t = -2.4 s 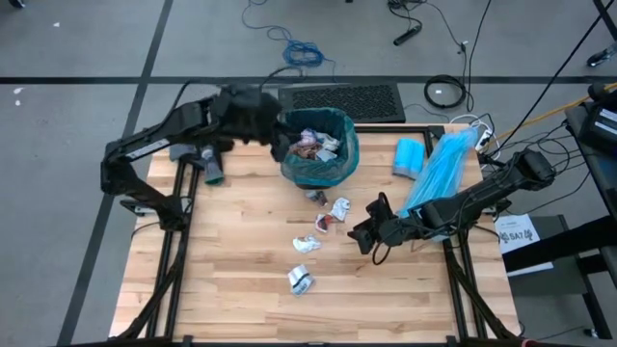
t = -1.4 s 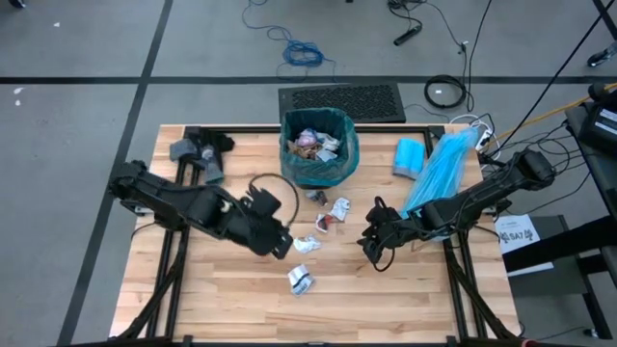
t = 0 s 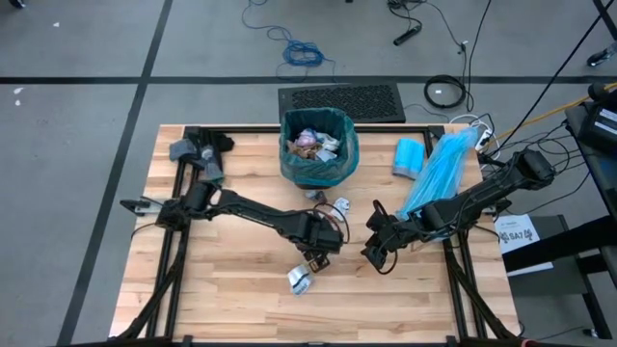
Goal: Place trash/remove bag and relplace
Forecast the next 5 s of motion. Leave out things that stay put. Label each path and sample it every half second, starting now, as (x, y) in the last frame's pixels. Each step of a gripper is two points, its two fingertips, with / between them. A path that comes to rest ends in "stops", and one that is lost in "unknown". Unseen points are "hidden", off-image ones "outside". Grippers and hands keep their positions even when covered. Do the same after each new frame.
white crumpled paper: hidden hidden hidden (304, 150) (307, 137) (312, 123) (319, 140) (323, 144) stops
robot's left gripper: (308, 241)/(313, 249) (308, 253)/(308, 254) (304, 233)/(304, 233) (292, 180)/(292, 180) (309, 132)/(309, 132) (312, 118)/(313, 120) (307, 119)/(311, 127) (289, 132)/(292, 140) (266, 182)/(272, 190) (263, 232)/(269, 240) (247, 230)/(251, 238)
robot's right gripper: (361, 252)/(366, 246) (361, 252)/(365, 246) (361, 252)/(365, 245) (361, 251)/(365, 245) (356, 237)/(362, 233) (355, 232)/(362, 230) (355, 232)/(362, 230) (351, 229)/(357, 226) (341, 247)/(343, 240) (331, 253)/(331, 243) (306, 263)/(308, 253)

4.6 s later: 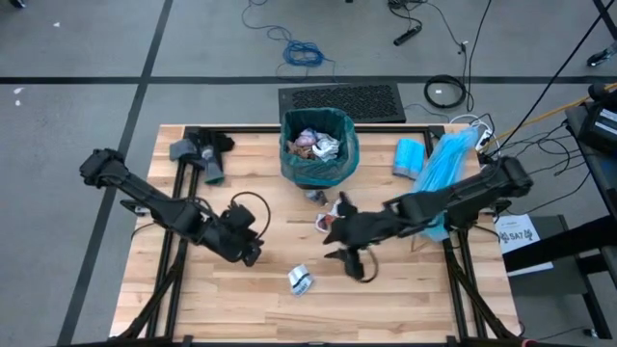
black-striped crumpled paper: (300, 280) (300, 280) (300, 280) (300, 280) (301, 278) (295, 258) (292, 227) (302, 160) (306, 136) (307, 140) (307, 144)
robot's left gripper: (259, 234)/(265, 241) (244, 229)/(248, 237) (229, 228)/(231, 237) (227, 226)/(229, 235) (227, 227)/(228, 236) (227, 227)/(228, 236) (227, 227)/(228, 236) (228, 225)/(227, 236) (229, 226)/(228, 237) (233, 229)/(234, 238) (234, 230)/(235, 239)
robot's right gripper: (326, 255)/(325, 243) (302, 265)/(305, 256) (289, 276)/(297, 267) (292, 276)/(305, 262) (296, 280)/(305, 269) (300, 270)/(300, 270) (293, 222)/(293, 222) (309, 146)/(309, 146) (311, 126)/(313, 125) (314, 128)/(324, 121) (352, 177)/(363, 169)

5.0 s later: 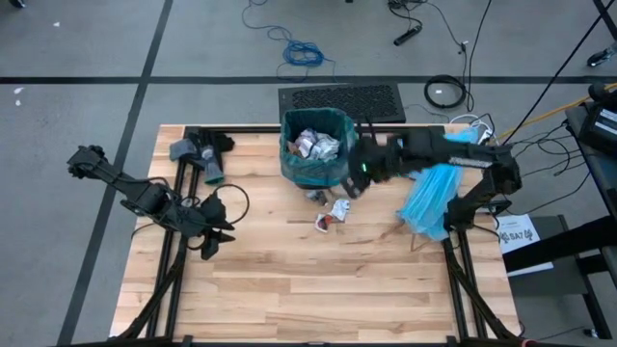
red and white crumpled paper: (324, 223) (324, 223) (324, 223) (323, 223) (317, 218) (327, 204) (354, 171) (328, 132) hidden (334, 145) (334, 145)
robot's left gripper: (234, 230)/(235, 239) (234, 230)/(235, 239) (235, 230)/(235, 240) (240, 216)/(242, 226) (243, 205)/(245, 214) (242, 199)/(246, 208) (249, 184)/(253, 193) (248, 174)/(253, 183) (248, 167)/(253, 175) stops
robot's right gripper: (352, 177)/(363, 169) (342, 224)/(353, 219) (329, 228)/(339, 227) (323, 224)/(332, 223) (315, 219)/(316, 218) (327, 222)/(327, 222) (362, 178)/(362, 178) (338, 139)/(338, 139) (321, 136)/(324, 133) (349, 133)/(354, 126) (375, 195)/(381, 184)

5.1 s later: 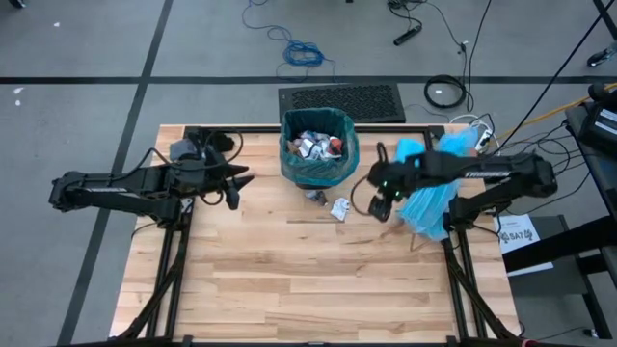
white printed crumpled paper: (339, 209) (339, 209) (336, 208) (343, 222) (361, 173) (336, 139) (315, 125) (318, 131) (322, 136) stops
robot's left gripper: (249, 168)/(254, 176) (252, 174)/(255, 182) (252, 177)/(256, 186) (252, 178)/(256, 186) (252, 177)/(256, 186) (253, 177)/(256, 186) (253, 177)/(256, 186) (253, 177)/(256, 186) (252, 175)/(255, 184) (242, 178)/(246, 187) (240, 182)/(244, 191)
robot's right gripper: (372, 204)/(379, 192) (348, 217)/(357, 202) (334, 217)/(342, 201) (341, 227)/(342, 226) (369, 181)/(369, 181) (330, 131)/(331, 130) (306, 129)/(315, 119) (331, 146)/(341, 134) (341, 204)/(353, 197) (329, 248)/(339, 239) (320, 225)/(332, 218)

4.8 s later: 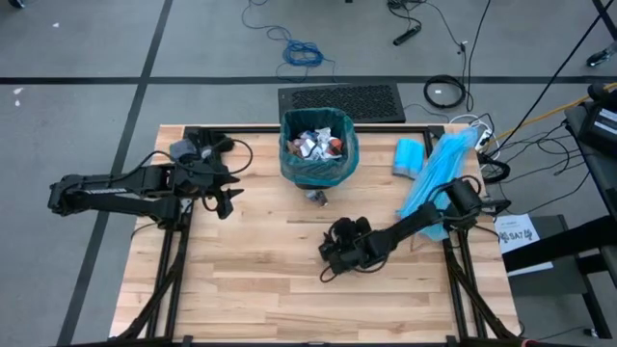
dark grey crumpled paper: (316, 197) (315, 195) (314, 194) (303, 204) (300, 205) (300, 205) (299, 206) (298, 208) (292, 191) (286, 172) (286, 154)
robot's right gripper: (324, 232)/(336, 225) (312, 213)/(323, 206) (313, 194)/(316, 192) (305, 202)/(305, 202) (311, 203)/(311, 203) (303, 223)/(309, 213) (296, 216)/(302, 202) (291, 210)/(298, 201) (279, 226)/(279, 226) (270, 210)/(270, 210) (288, 140)/(289, 140)

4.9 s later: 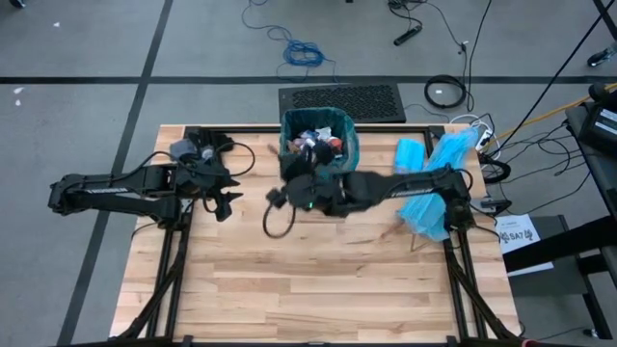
white printed crumpled paper: (323, 137) (323, 139) (323, 140) (323, 142) (323, 143) (323, 143) (323, 143) (323, 143) (323, 143) (320, 144) (315, 147)
dark grey crumpled paper: (281, 157) (298, 145) (315, 133) (321, 134) (321, 135) (321, 135) (321, 135) (321, 135) (321, 135) (320, 137) (317, 140)
robot's left gripper: (240, 184)/(243, 194) (240, 183)/(243, 192) (245, 180)/(249, 189) (251, 175)/(256, 182) (267, 171)/(273, 178) (269, 161)/(275, 168) (271, 164)/(276, 171) (271, 164)/(276, 171) (268, 158)/(274, 164) (260, 142)/(267, 148) (258, 136)/(264, 143)
robot's right gripper: (281, 156)/(281, 156) (309, 135)/(309, 135) (317, 127)/(324, 123) (329, 128)/(336, 118) (367, 129)/(374, 118) (368, 166)/(376, 164) (367, 155)/(371, 155) (361, 152)/(364, 152) (354, 152)/(357, 153) (341, 144)/(341, 144) (340, 143)/(340, 143)

